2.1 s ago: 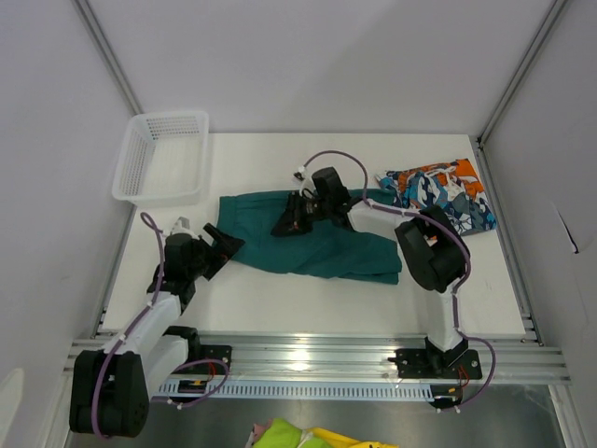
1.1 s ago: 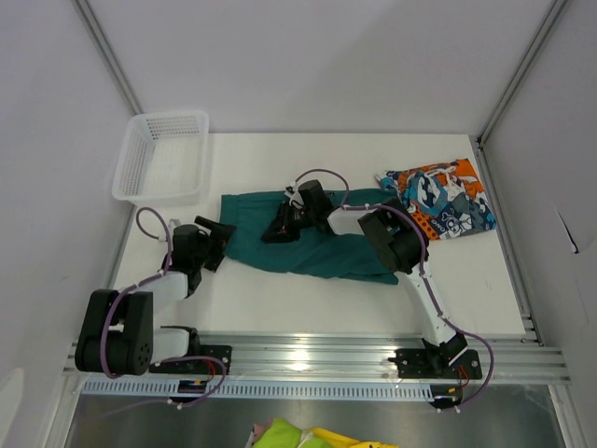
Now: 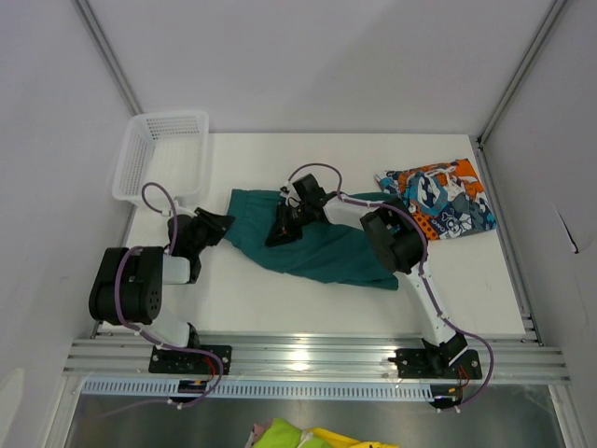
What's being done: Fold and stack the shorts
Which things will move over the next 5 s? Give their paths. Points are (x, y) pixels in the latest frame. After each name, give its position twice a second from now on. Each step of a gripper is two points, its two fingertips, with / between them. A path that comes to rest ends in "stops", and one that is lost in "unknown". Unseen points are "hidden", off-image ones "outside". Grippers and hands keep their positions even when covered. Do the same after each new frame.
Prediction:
teal shorts: (317, 236) (313, 237) (302, 238) (305, 235) (315, 231) (316, 233) (319, 233) (322, 233) (325, 236) (332, 239) (337, 242)
robot's left gripper: (230, 221)/(233, 217) (226, 219)/(229, 217) (215, 218)/(219, 216) (220, 213)/(224, 211) (273, 203)/(278, 203) (286, 208)/(290, 210) (281, 206)/(285, 208) (299, 207)/(303, 209) (338, 222)/(341, 224) (352, 232)/(355, 234) (346, 229)/(374, 251)
robot's right gripper: (267, 246)/(269, 247) (270, 244)/(273, 245) (278, 253)/(278, 253) (279, 263)/(279, 263) (272, 263)/(272, 263) (269, 261)/(269, 261) (301, 230)/(302, 231) (354, 229)/(355, 229) (363, 251)/(364, 251) (395, 232)/(396, 233) (397, 220)/(414, 237)

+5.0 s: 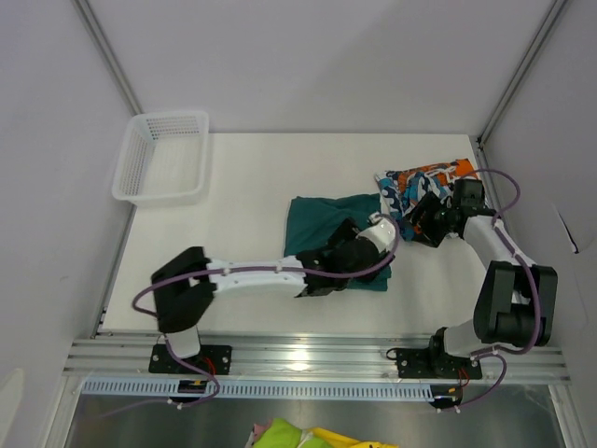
teal shorts: (338, 242) (336, 243) (336, 243) (336, 243) (334, 241) (305, 275) (284, 305) (301, 268) (298, 249) stops
robot's left gripper: (347, 235)/(374, 257) (298, 208)/(328, 215) (285, 225)/(315, 228) (260, 224)/(292, 224) (247, 229)/(280, 228) (228, 229)/(261, 224) (233, 237)/(264, 233) (235, 246)/(266, 242) (253, 244)/(282, 242) (249, 227)/(273, 224) (268, 225)/(284, 223)
robot's right gripper: (398, 224)/(411, 237) (377, 239)/(397, 257) (342, 270)/(358, 293) (327, 268)/(335, 293) (325, 276)/(326, 279) (284, 272)/(284, 272) (332, 292)/(332, 292) (345, 260)/(345, 260) (329, 245)/(343, 251) (333, 239)/(350, 247) (333, 237)/(343, 242)

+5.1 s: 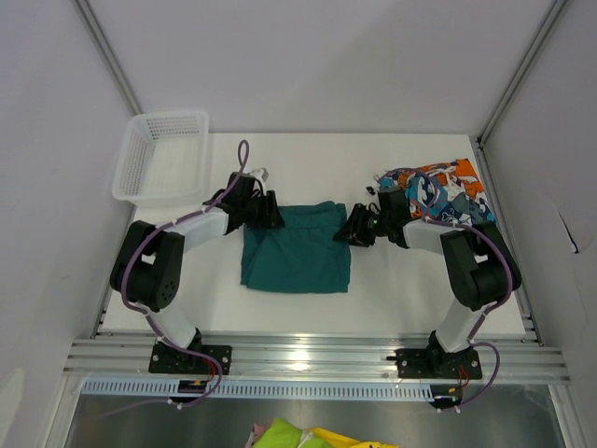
teal shorts: (297, 248) (297, 247) (297, 246) (295, 241) (291, 233) (283, 234) stops
robot's left gripper: (272, 225)/(284, 224) (277, 223)/(284, 222) (281, 224)/(288, 223) (283, 217)/(283, 217) (268, 209)/(268, 209) (259, 212)/(259, 212) (244, 214)/(265, 208) (234, 232)/(260, 225) (227, 241)/(253, 233) (226, 240)/(250, 231) (237, 236)/(248, 232)
robot's right gripper: (334, 238)/(340, 241) (335, 235)/(335, 235) (334, 234)/(335, 234) (333, 229)/(333, 229) (322, 213)/(322, 213) (312, 222)/(323, 226) (312, 220)/(331, 226) (318, 220)/(339, 223) (313, 217)/(331, 221) (317, 223)/(325, 225) (317, 226)/(323, 228)

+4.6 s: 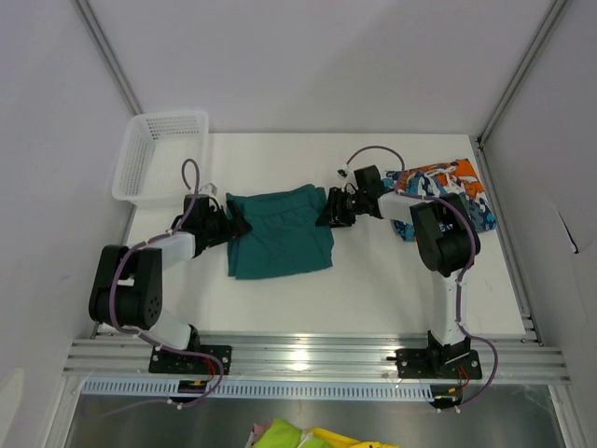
teal shorts: (280, 232) (280, 233) (289, 232) (312, 225) (325, 224) (379, 208) (434, 194) (441, 194) (441, 198) (441, 202) (440, 203)
robot's left gripper: (229, 236)/(250, 227) (243, 235)/(248, 234) (257, 233)/(257, 233) (284, 219)/(284, 219) (303, 218)/(303, 218) (365, 204)/(365, 204) (413, 194)/(413, 194) (417, 194)/(417, 194) (406, 200)/(425, 197) (382, 199)/(406, 193) (385, 173)/(405, 167)
robot's right gripper: (316, 224)/(324, 226) (316, 228)/(319, 228) (326, 228)/(326, 228) (336, 217)/(336, 217) (338, 208)/(338, 208) (403, 178)/(403, 178) (457, 172)/(457, 172) (456, 177)/(456, 177) (468, 180)/(473, 187) (470, 151)/(482, 167) (424, 169)/(424, 169)

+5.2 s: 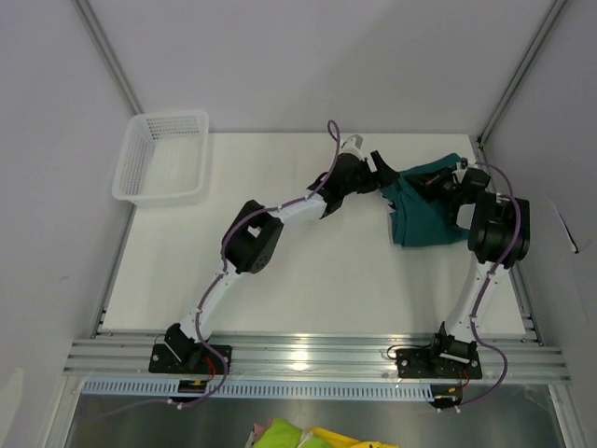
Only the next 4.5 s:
robot's left gripper: (378, 181)/(398, 175) (362, 157)/(384, 152) (340, 160)/(364, 159) (330, 182)/(355, 182) (317, 176)/(343, 175) (294, 201)/(321, 201) (265, 213)/(295, 210) (227, 243)/(258, 240) (212, 255)/(242, 252) (213, 255)/(242, 252)
robot's right gripper: (407, 176)/(407, 176) (402, 180)/(402, 180) (431, 151)/(431, 152) (433, 172)/(433, 173) (423, 162)/(423, 163) (393, 213)/(393, 213) (394, 177)/(405, 190) (387, 227)/(414, 226) (386, 244)/(414, 243) (384, 245)/(410, 244)

